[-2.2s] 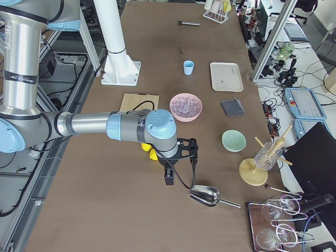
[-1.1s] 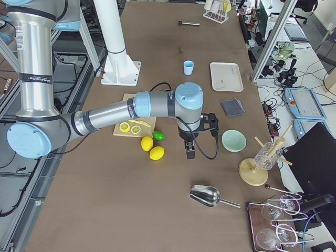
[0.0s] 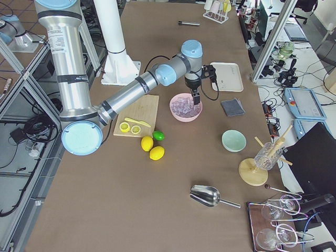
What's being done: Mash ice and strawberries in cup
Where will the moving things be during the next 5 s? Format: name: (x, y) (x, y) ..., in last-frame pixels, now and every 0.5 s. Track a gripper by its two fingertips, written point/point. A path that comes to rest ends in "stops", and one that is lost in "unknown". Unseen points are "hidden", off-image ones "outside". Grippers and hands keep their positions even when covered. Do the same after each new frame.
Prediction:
clear ice cube: (186, 112) (186, 112) (186, 112) (186, 112) (186, 112) (186, 112) (186, 112) (186, 112) (187, 109) (189, 100) (191, 92)
robot's right gripper: (192, 90)/(196, 103) (191, 94)/(194, 104) (187, 100)/(190, 109) (187, 103)/(189, 112) (186, 105)/(188, 112) (185, 105)/(187, 112) (184, 106)/(186, 112) (183, 108)/(185, 114) (183, 108)/(185, 113) (184, 109)/(185, 111) (187, 99)/(188, 102)

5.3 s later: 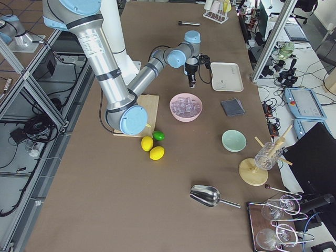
clear ice cube: (192, 87) (190, 73) (187, 60) hidden hidden hidden hidden hidden hidden hidden hidden
robot's right gripper: (190, 85)/(191, 87) (189, 68)/(189, 70) (188, 58)/(187, 60) (189, 58)/(189, 60) (189, 57)/(189, 61) (189, 57)/(189, 64) (190, 73)/(191, 81) (185, 96)/(186, 104) (182, 103)/(183, 110) (182, 106)/(183, 113) (182, 109)/(183, 113)

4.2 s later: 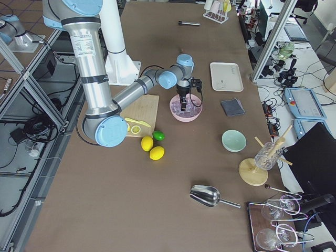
clear ice cube: (183, 112) (183, 112) (184, 111) (184, 110) (185, 106) (187, 87) (189, 68) (190, 61) (190, 60) hidden hidden
robot's right gripper: (182, 104)/(183, 111) (182, 108)/(183, 113) (181, 109)/(182, 114) (181, 110)/(182, 113) (184, 106)/(184, 109) (189, 94)/(189, 96) (191, 67)/(191, 70) (190, 53)/(190, 56) (190, 55)/(190, 58) (189, 53)/(188, 61) (185, 74)/(186, 83)

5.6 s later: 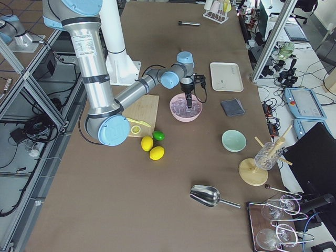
robot's right gripper: (189, 99)/(190, 109) (191, 100)/(193, 109) (190, 99)/(192, 109) (190, 101)/(191, 110) (190, 104)/(191, 109) (191, 103)/(191, 103) (190, 105)/(190, 105) (186, 108)/(188, 113) (184, 112)/(187, 115) (184, 115)/(188, 117) (184, 116)/(187, 118)

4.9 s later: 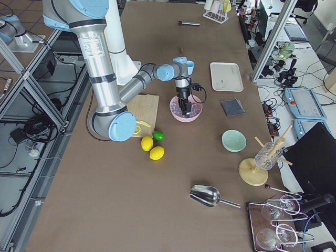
robot's right gripper: (184, 116)/(188, 118) (184, 116)/(187, 118) (184, 117)/(186, 118) (185, 117)/(188, 118) (187, 115)/(189, 117) (187, 115)/(190, 118) (188, 113)/(191, 115) (189, 105)/(194, 110) (190, 105)/(195, 112) (191, 106)/(195, 113) (192, 110)/(193, 112)

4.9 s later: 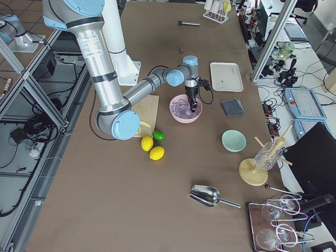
robot's right gripper: (192, 110)/(193, 112) (193, 109)/(193, 109) (192, 112)/(193, 114) (190, 110)/(193, 117) (188, 110)/(191, 117) (188, 113)/(190, 117) (188, 114)/(190, 117) (189, 112)/(189, 113) (188, 109)/(189, 110) (183, 109)/(187, 114) (184, 111)/(187, 115)

